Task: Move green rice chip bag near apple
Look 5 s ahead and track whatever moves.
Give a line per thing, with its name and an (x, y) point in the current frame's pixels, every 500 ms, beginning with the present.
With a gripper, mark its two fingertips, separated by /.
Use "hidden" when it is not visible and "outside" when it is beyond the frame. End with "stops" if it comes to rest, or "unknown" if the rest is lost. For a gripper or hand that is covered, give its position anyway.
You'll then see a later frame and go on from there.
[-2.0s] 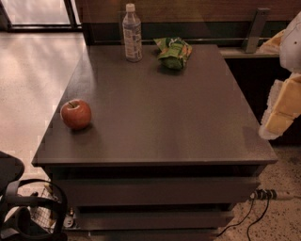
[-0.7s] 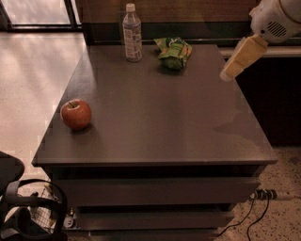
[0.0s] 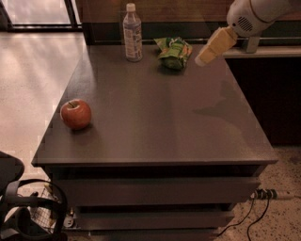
green rice chip bag: (174, 53) (174, 53) (174, 53) (174, 53) (174, 53) (173, 53) (171, 53) (163, 51) (163, 51) (164, 48) (167, 40)
robot gripper with yellow fingers: (199, 62)/(218, 34) (186, 62)/(206, 35) (174, 62)/(194, 36) (166, 64)/(186, 39) (159, 66)/(180, 42) (154, 69)/(175, 46) (155, 68)/(172, 48) (157, 65)/(165, 52) (160, 62)/(164, 54) (161, 59)/(165, 51) (165, 50)/(168, 42)

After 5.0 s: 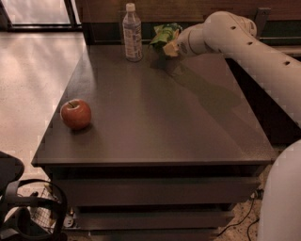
green rice chip bag: (167, 40) (175, 24) (187, 11) (200, 3) (208, 8) (205, 20) (204, 22) (209, 24) (199, 47) (183, 66) (156, 77)
robot gripper with yellow fingers: (165, 50)/(168, 42) (173, 36)/(176, 28) (186, 23)/(190, 14) (204, 14)/(206, 5) (221, 18)/(222, 8) (219, 28)/(220, 16) (218, 29)/(219, 18) (223, 33)/(224, 21) (211, 54)/(214, 43) (196, 72)/(198, 60) (172, 82)/(173, 71)

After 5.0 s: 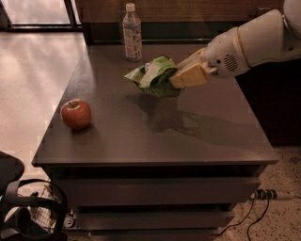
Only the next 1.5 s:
green rice chip bag: (156, 77) (144, 80) (138, 81) (142, 94)
robot gripper with yellow fingers: (172, 82)/(173, 71) (160, 85)/(161, 73) (155, 86)/(156, 73) (151, 90)/(155, 74)

